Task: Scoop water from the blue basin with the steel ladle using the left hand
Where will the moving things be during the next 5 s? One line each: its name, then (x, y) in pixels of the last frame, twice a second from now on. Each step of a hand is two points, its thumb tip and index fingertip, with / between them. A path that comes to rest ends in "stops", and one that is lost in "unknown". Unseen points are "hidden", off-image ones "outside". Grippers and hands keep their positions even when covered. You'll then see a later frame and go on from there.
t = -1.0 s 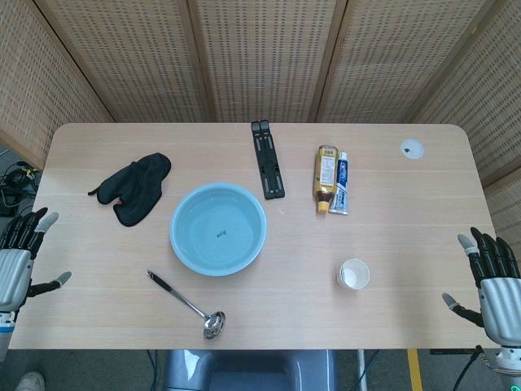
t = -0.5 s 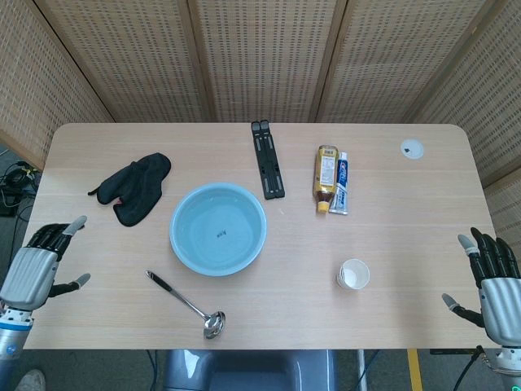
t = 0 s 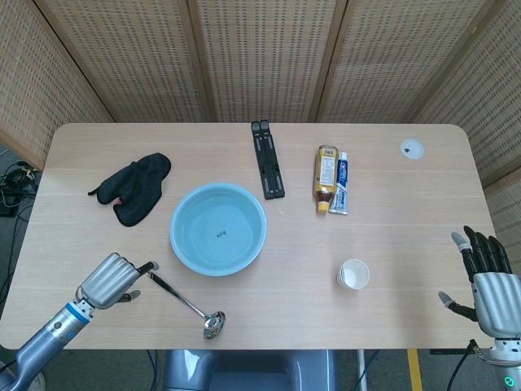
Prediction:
steel ladle with black handle: (188, 304) (188, 304) (188, 304) (188, 304) (190, 306) (183, 303) (189, 289) (195, 256) (204, 223) stops
left robot hand: (140, 292)/(157, 266) (160, 292)/(176, 271) (166, 292)/(181, 274) (168, 293)/(183, 277) (171, 293)/(185, 278) (164, 287)/(177, 270) (167, 269)/(177, 253) (171, 236)/(180, 219) (179, 210)/(189, 191) (184, 209)/(193, 192) (189, 212)/(197, 196)
right robot hand: (440, 292)/(453, 233) (444, 291)/(460, 231) (444, 289)/(460, 230) (444, 290)/(461, 230) (445, 290)/(462, 230) (444, 290)/(461, 231) (443, 291)/(459, 231) (445, 289)/(462, 230) (449, 287)/(469, 226) (453, 283)/(474, 223) (453, 283)/(473, 222)

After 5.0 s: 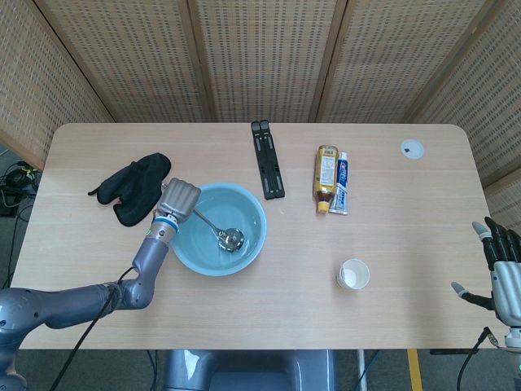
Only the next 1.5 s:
steel ladle with black handle: (208, 222) (210, 219) (204, 212) (208, 204)
left robot hand: (189, 212)/(197, 196) (190, 209)/(198, 193) (182, 198)/(192, 181) (184, 187)/(194, 168)

